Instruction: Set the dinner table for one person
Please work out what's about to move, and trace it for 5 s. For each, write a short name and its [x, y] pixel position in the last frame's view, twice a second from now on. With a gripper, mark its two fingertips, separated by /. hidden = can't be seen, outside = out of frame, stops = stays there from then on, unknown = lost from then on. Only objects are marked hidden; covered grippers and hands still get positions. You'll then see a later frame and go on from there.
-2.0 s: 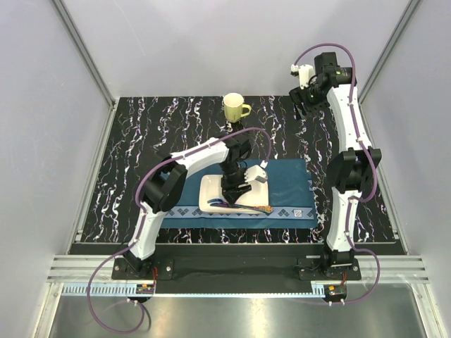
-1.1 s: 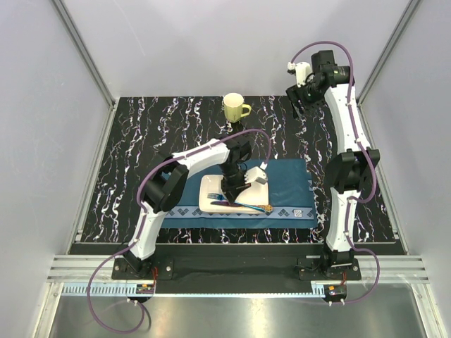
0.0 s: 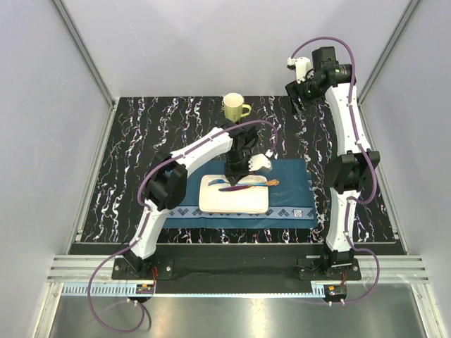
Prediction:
blue fork: [238, 184] [222, 171] [215, 179] [208, 186] [203, 187] [204, 186] [202, 183] [200, 180] stops
robot's left gripper: [233, 184]/[233, 184] [220, 172]/[220, 172] [210, 173]/[210, 173] [201, 182]/[201, 182] [198, 185]/[198, 185] [202, 184]/[195, 188] [214, 173]/[205, 179] [222, 150]/[215, 157] [214, 140]/[215, 143] [191, 141]/[208, 146] [187, 139]/[204, 141]
robot's right gripper: [292, 112]/[306, 105] [292, 112]/[306, 105] [291, 112]/[306, 105] [291, 112]/[306, 105] [292, 112]/[306, 105] [292, 112]/[307, 105] [291, 112]/[306, 104] [291, 111]/[306, 103] [291, 113]/[306, 105] [292, 119]/[308, 111] [295, 121]/[311, 112]

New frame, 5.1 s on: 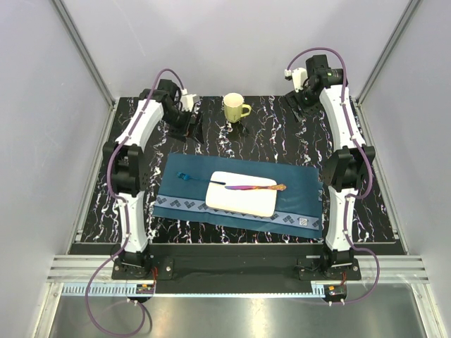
blue fork: [200, 180] [200, 180] [200, 180] [200, 180] [200, 179] [200, 179] [200, 179] [198, 180] [195, 182] [192, 184] [204, 185]
robot's left gripper: [186, 141]/[203, 143] [171, 151]/[188, 150] [165, 161]/[181, 158] [161, 166]/[179, 163] [164, 172]/[181, 168] [169, 173]/[178, 170] [173, 172]/[175, 172] [174, 174]/[174, 174] [168, 180]/[168, 180] [163, 182]/[163, 182] [153, 183]/[165, 181]

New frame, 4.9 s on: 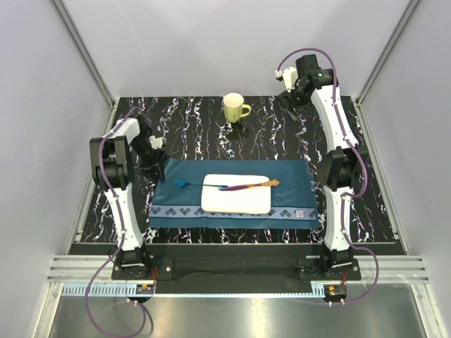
blue fork: [201, 184] [225, 190] [235, 193] stops
robot's left gripper: [157, 183]/[165, 182] [142, 176]/[158, 175] [168, 153]/[183, 152] [177, 130]/[194, 133] [148, 120]/[170, 127] [130, 133]/[155, 139] [121, 127]/[147, 133] [118, 124]/[144, 129] [114, 124]/[141, 128] stops
robot's right gripper: [291, 119]/[306, 109] [291, 119]/[306, 109] [291, 119]/[304, 109] [271, 124]/[288, 114] [242, 162]/[247, 151] [237, 184]/[240, 172] [227, 190]/[229, 177] [227, 194]/[230, 183] [227, 193]/[229, 186] [227, 193]/[229, 188] [227, 189]/[229, 184]

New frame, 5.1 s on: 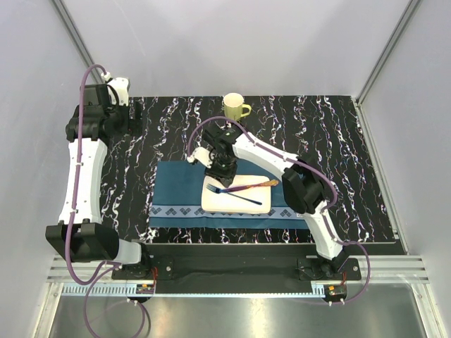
robot's right gripper: [226, 188]/[228, 182] [231, 202]/[232, 196] [231, 203]/[232, 198] [232, 201]/[233, 196] [233, 202]/[234, 197] [233, 201]/[234, 198] [231, 198]/[232, 194] [239, 195]/[240, 191] [239, 196]/[241, 190] [233, 195]/[235, 191] [232, 195]/[234, 193]

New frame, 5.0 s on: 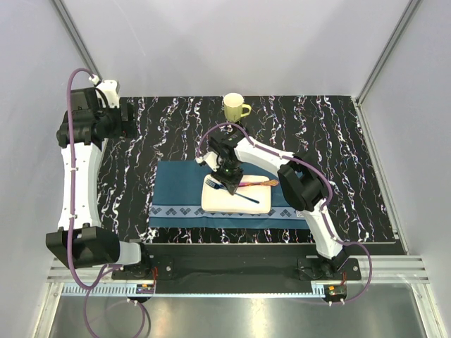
blue fork: [233, 192] [233, 189] [234, 186] [234, 188] [231, 192] [228, 195] [217, 188] [223, 178] [231, 175] [224, 170] [210, 169]
robot's left gripper: [109, 128]/[136, 129] [109, 128]/[136, 129] [109, 128]/[135, 129] [108, 126]/[135, 127] [109, 126]/[136, 127] [110, 126]/[137, 127] [114, 126]/[140, 127] [126, 132]/[151, 136] [138, 131]/[162, 138] [154, 132]/[177, 141] [161, 132]/[183, 142]
robot's right gripper: [232, 195]/[234, 192] [233, 191]/[235, 187] [236, 187]/[236, 186] [235, 188]/[235, 188] [232, 194]/[232, 194] [227, 196]/[227, 196] [216, 190]/[216, 190] [228, 178]/[228, 178] [232, 175]/[232, 175] [225, 169]/[225, 169] [209, 171]/[209, 171]

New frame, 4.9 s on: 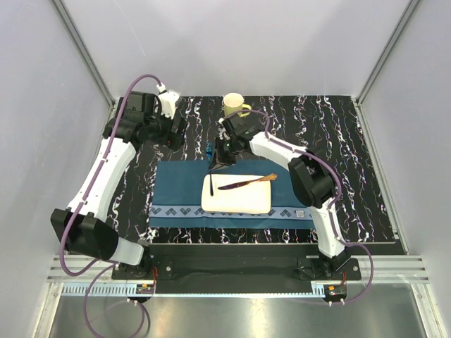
blue fork: [210, 170] [211, 167] [212, 164] [218, 159] stops
robot's left gripper: [161, 132]/[183, 142] [163, 131]/[185, 142] [164, 131]/[186, 141] [167, 126]/[189, 136] [168, 125]/[189, 135] [168, 122]/[190, 133] [170, 121]/[191, 132] [171, 120]/[192, 132] [172, 121]/[194, 132] [176, 127]/[197, 137] [190, 153]/[210, 154]
robot's right gripper: [211, 170]/[211, 170] [203, 174]/[203, 174] [210, 166]/[210, 166] [219, 159]/[219, 159] [219, 159]/[219, 159] [219, 160]/[219, 160] [218, 161]/[218, 161] [215, 160]/[222, 163] [217, 160]/[225, 162] [234, 152]/[243, 153] [269, 106]/[282, 99]

